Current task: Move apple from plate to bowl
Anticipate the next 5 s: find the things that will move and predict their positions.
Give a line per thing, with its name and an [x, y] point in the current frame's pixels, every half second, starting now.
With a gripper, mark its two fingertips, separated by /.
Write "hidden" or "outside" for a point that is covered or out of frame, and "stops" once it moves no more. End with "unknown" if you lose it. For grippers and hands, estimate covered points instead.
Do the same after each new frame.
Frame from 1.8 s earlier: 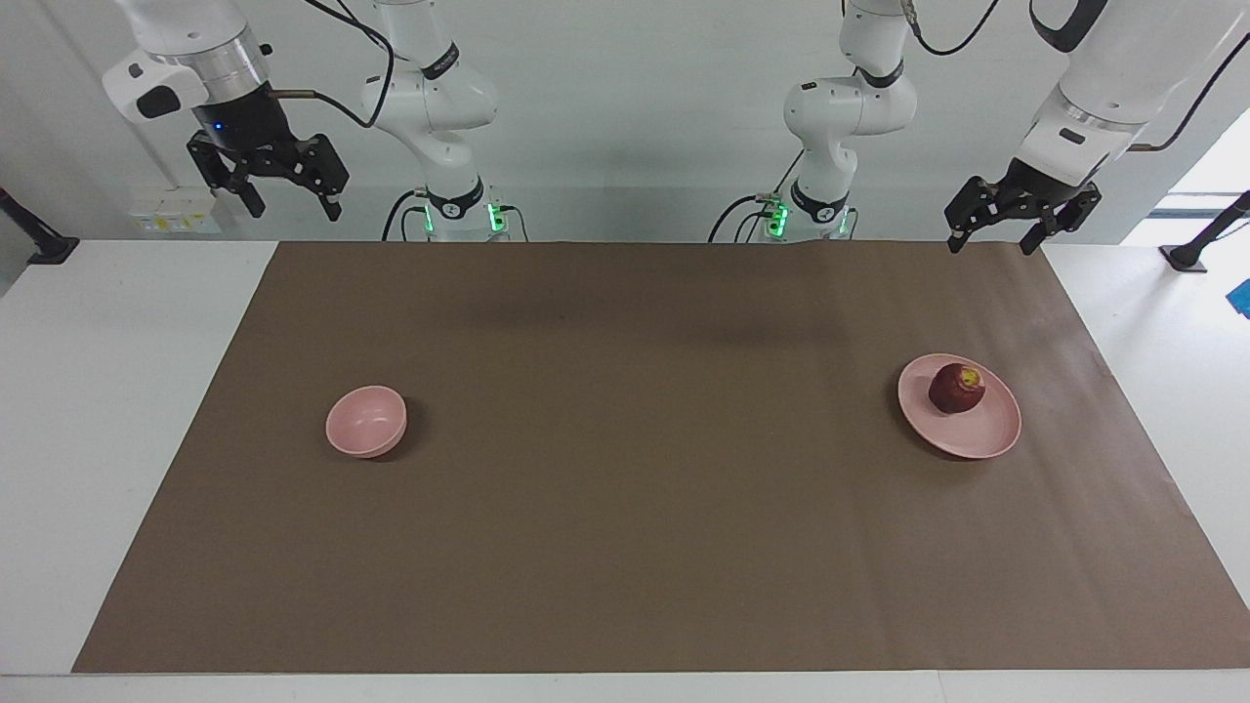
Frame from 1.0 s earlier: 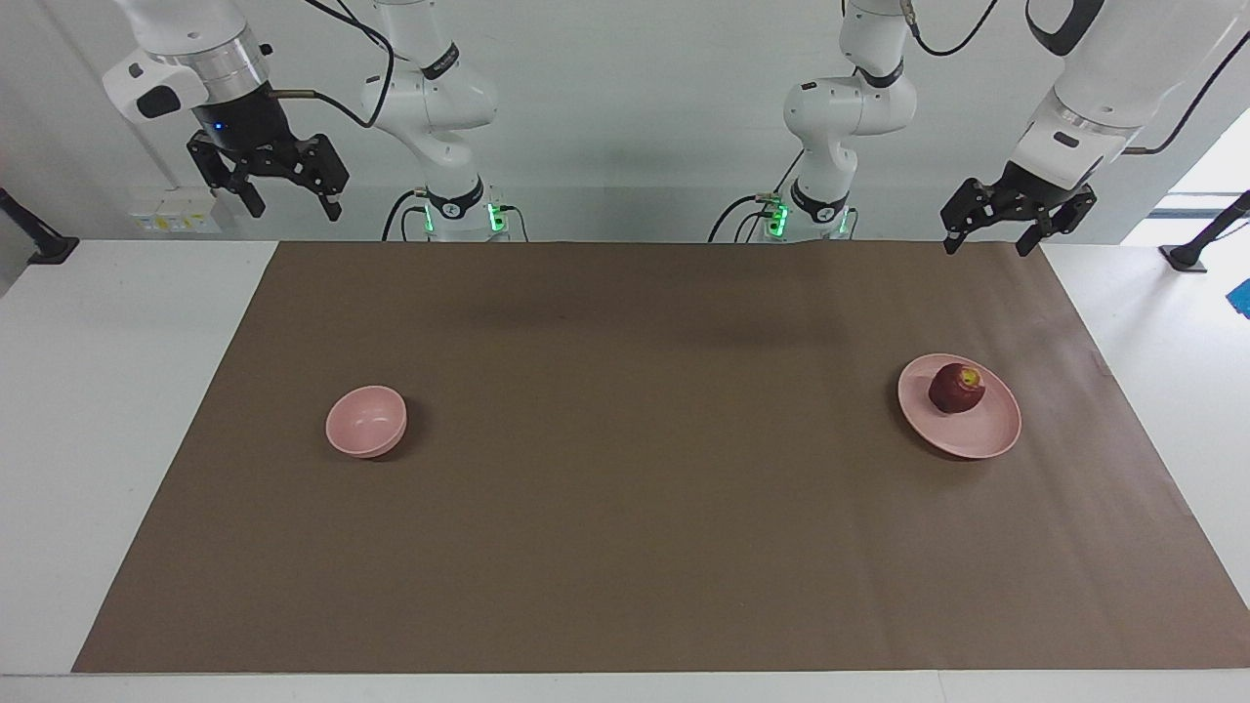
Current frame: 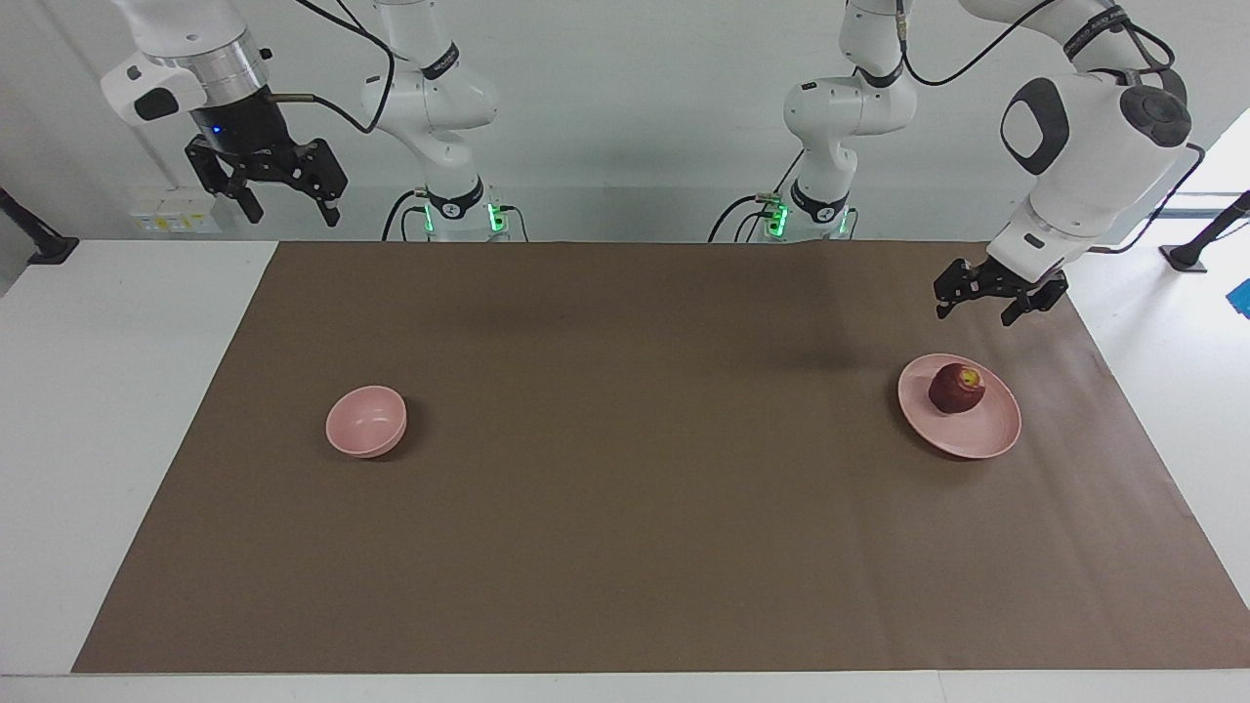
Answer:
dark red apple: [957, 387] [957, 387] [957, 387] [957, 387] [957, 386] [958, 382] [947, 377] [863, 373] [758, 350] [673, 313] [622, 281]
robot's left gripper: [944, 315]/[1004, 321] [936, 348]/[993, 356] [935, 375]/[989, 382] [928, 390]/[980, 396] [933, 395]/[975, 399] [939, 387]/[981, 393] [924, 378]/[962, 387] [841, 381]/[872, 379] [730, 360]/[754, 346] [646, 322]/[665, 302] [600, 286]/[610, 262]
robot's right gripper: [260, 217]/[331, 220] [261, 217]/[332, 221] [261, 217]/[332, 221] [261, 217]/[332, 221] [261, 217]/[332, 221] [261, 218]/[332, 221] [267, 213]/[339, 212] [332, 246]/[397, 228] [415, 281]/[467, 251] [471, 287]/[510, 249] [505, 280]/[533, 238]

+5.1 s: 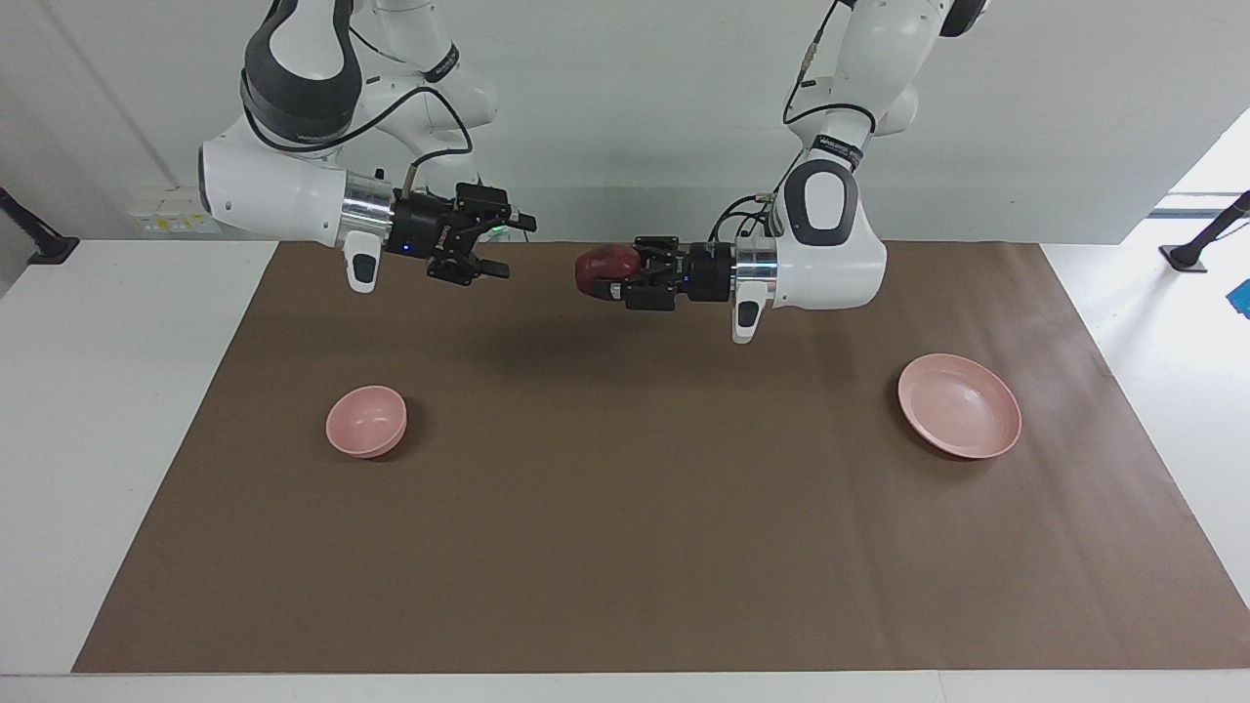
dark red apple: [607, 271] [558, 252] [529, 239] [520, 228] [516, 222] [516, 225] [516, 228] [515, 228] [510, 231] [459, 264] [390, 325]
robot's left gripper: [593, 284]/[601, 258] [542, 266]/[549, 239] [514, 252]/[521, 227] [499, 238]/[507, 213] [496, 237]/[505, 212] [496, 238]/[505, 214] [499, 244]/[506, 219] [499, 244]/[506, 220] [498, 243]/[505, 218] [522, 265]/[534, 243] [608, 343]/[624, 322]
robot's right gripper: [509, 271]/[533, 228] [517, 255]/[540, 221] [515, 257]/[538, 222] [515, 257]/[536, 225] [515, 253]/[534, 223] [513, 251]/[535, 214] [509, 244]/[532, 206] [512, 242]/[532, 210] [508, 243]/[530, 212] [451, 274]/[478, 248] [367, 332]/[412, 313]

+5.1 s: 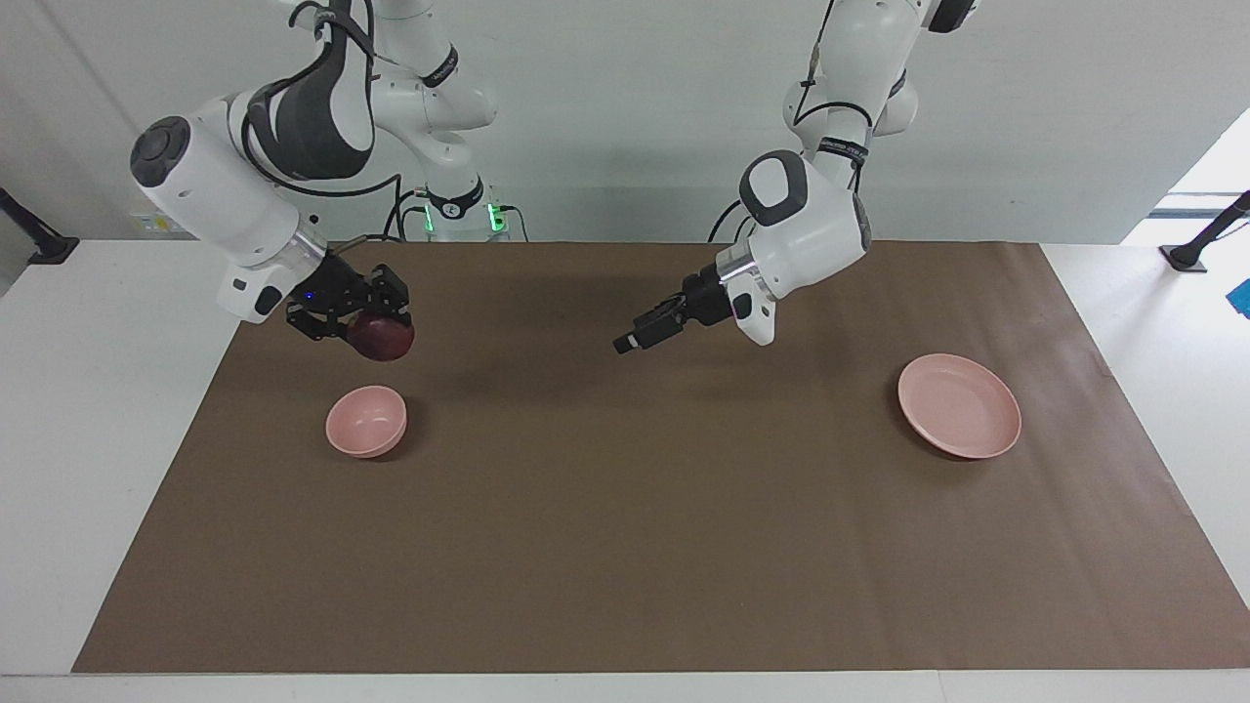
dark red apple: [381, 334] [352, 403] [352, 412] [361, 412] [366, 419] stops
robot's left gripper: [618, 348]/[636, 329] [733, 364]/[770, 349] [855, 344]/[903, 340] [951, 322]/[1016, 325] [966, 281]/[1035, 282] [960, 273]/[1027, 274] stops
robot's right gripper: [357, 341]/[404, 323] [321, 414]/[374, 396] [321, 418]/[371, 400] [333, 416]/[381, 397] [339, 423]/[385, 404] [340, 428]/[386, 409] [338, 429]/[387, 408] [332, 429]/[388, 407] [315, 386]/[381, 377] [299, 290]/[367, 291] [269, 205]/[341, 207]

